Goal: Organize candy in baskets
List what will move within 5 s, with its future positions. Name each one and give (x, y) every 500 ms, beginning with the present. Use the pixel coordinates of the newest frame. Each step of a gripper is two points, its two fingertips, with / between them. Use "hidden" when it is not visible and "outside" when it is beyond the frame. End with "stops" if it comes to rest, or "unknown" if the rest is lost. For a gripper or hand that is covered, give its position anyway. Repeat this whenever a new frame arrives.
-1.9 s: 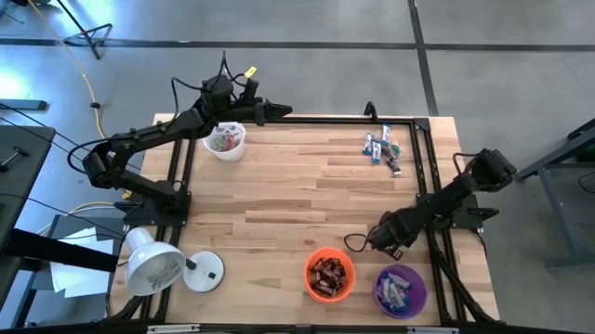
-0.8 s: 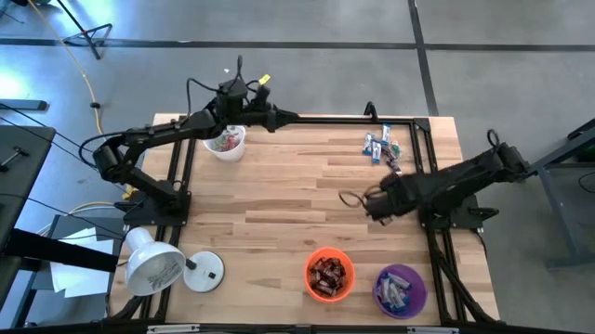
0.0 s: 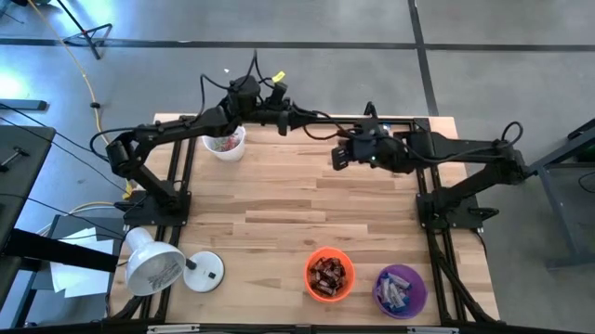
clear-wrapped candy: hidden hidden hidden hidden hidden hidden hidden hidden (306, 121) (277, 123) (240, 126)
robot's left gripper: (317, 116)/(317, 118) (320, 116)/(321, 120) (321, 117)/(322, 121) (321, 116)/(322, 121) (322, 118)/(322, 122) (322, 119)/(322, 122) (322, 119)/(322, 123) (320, 120)/(320, 120) (318, 116)/(318, 116) (305, 102)/(305, 102) (253, 100)/(253, 100)
robot's right gripper: (340, 142)/(340, 142) (329, 129)/(329, 129) (326, 126)/(326, 126) (322, 124)/(322, 124) (313, 129)/(313, 129) (314, 127)/(314, 127) (313, 124)/(313, 124) (313, 123)/(313, 123) (312, 125)/(316, 122) (324, 131)/(331, 128) (341, 143)/(349, 140)

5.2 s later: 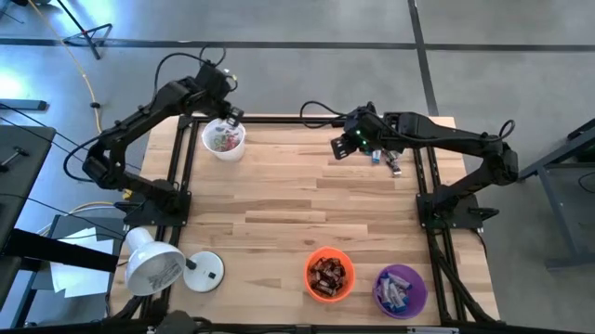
clear-wrapped candy: (226, 127) (224, 134) (224, 139) stops
robot's left gripper: (232, 108)/(232, 108) (220, 117)/(222, 119) (251, 121)/(254, 124) (261, 114)/(263, 118) (257, 105)/(260, 109) (260, 94)/(263, 96) (260, 93)/(264, 96) (260, 92)/(264, 95) (260, 93)/(264, 96) (264, 102)/(267, 105) (272, 113)/(275, 116)
robot's right gripper: (341, 141)/(349, 138) (344, 143)/(352, 139) (380, 159)/(388, 155) (387, 173)/(395, 170) (388, 169)/(396, 167) (393, 163)/(401, 161) (390, 172)/(397, 172) (395, 173)/(396, 173) (391, 172)/(392, 172) (359, 206)/(359, 206) (343, 277)/(343, 277)

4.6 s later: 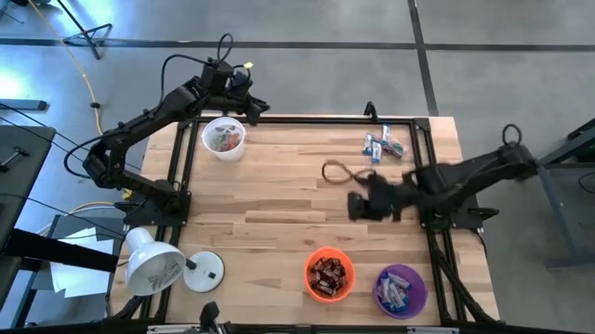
robot's left gripper: (265, 103)/(268, 106) (273, 115)/(276, 118) (277, 123)/(279, 126) (276, 125)/(278, 129) (274, 112)/(276, 116) (264, 91)/(267, 95) (262, 81)/(265, 85) (263, 74)/(266, 78) (263, 74)/(266, 78) (263, 77)/(266, 81) (261, 86)/(264, 89)
robot's right gripper: (353, 216)/(353, 217) (339, 281)/(339, 281) (336, 277)/(344, 275) (341, 248)/(351, 245) (364, 187)/(375, 184) (369, 168)/(379, 166) (372, 157)/(381, 158) (373, 152)/(382, 154) (371, 158)/(379, 160) (371, 156)/(372, 156) (365, 158)/(366, 158)

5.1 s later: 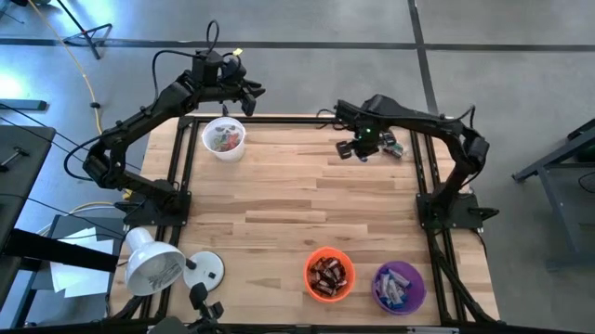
blue and white candy bar: (365, 151) hidden hidden hidden hidden hidden (394, 289) stops
robot's left gripper: (261, 86)/(264, 90) (261, 86)/(264, 90) (260, 88)/(263, 91) (257, 96)/(260, 100) (257, 97)/(260, 100) (258, 94)/(261, 98) (258, 95)/(261, 99) (245, 88)/(248, 92) (248, 74)/(252, 78) (249, 61)/(254, 65) (246, 60)/(250, 63)
robot's right gripper: (362, 159)/(363, 159) (349, 178)/(350, 178) (368, 245)/(370, 245) (399, 296)/(401, 296) (394, 295)/(405, 295) (362, 262)/(372, 262) (343, 189)/(351, 185) (371, 159)/(380, 161) (371, 148)/(377, 153) (367, 141)/(372, 146) (357, 145)/(363, 149)

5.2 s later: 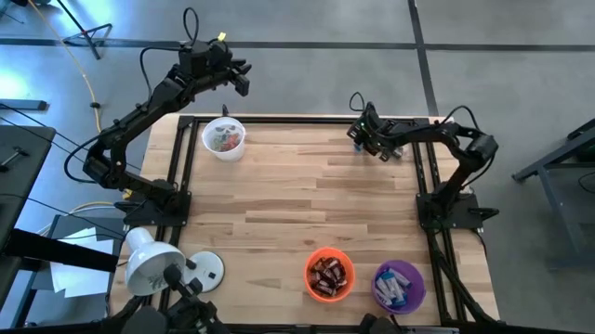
blue and white candy bar: (363, 142) (363, 144) (362, 151) (365, 202) (380, 268) (387, 295) (392, 291) stops
robot's left gripper: (246, 61)/(250, 65) (245, 68)/(249, 71) (244, 76)/(248, 79) (249, 80)/(253, 84) (264, 80)/(267, 84) (275, 90)/(278, 93) (272, 85)/(275, 88) (260, 74)/(264, 78) (259, 65)/(263, 69) stops
robot's right gripper: (359, 148)/(364, 152) (359, 154)/(360, 154) (358, 156)/(358, 156) (357, 210)/(357, 210) (389, 277)/(389, 277) (404, 297)/(410, 297) (393, 223)/(403, 225) (397, 169)/(405, 172) (395, 154)/(403, 152) (392, 156)/(399, 152) (389, 158)/(395, 155)

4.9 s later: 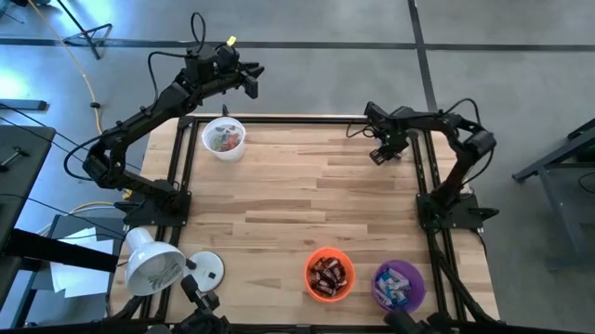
brown candy bar: (392, 150) (396, 152) (374, 167) (347, 235) hidden (324, 275) stops
robot's left gripper: (259, 64)/(263, 67) (259, 64)/(263, 68) (258, 70)/(262, 73) (260, 74)/(264, 78) (268, 82)/(272, 85) (270, 89)/(273, 92) (273, 98)/(275, 101) (268, 90)/(271, 94) (267, 74)/(270, 78) (266, 67)/(269, 70) (265, 67)/(268, 70)
robot's right gripper: (389, 158)/(395, 154) (398, 160)/(398, 159) (374, 160)/(374, 160) (347, 229)/(347, 229) (339, 281)/(339, 281) (340, 272)/(348, 270) (351, 198)/(359, 194) (390, 159)/(398, 156) (394, 152)/(402, 147) stops

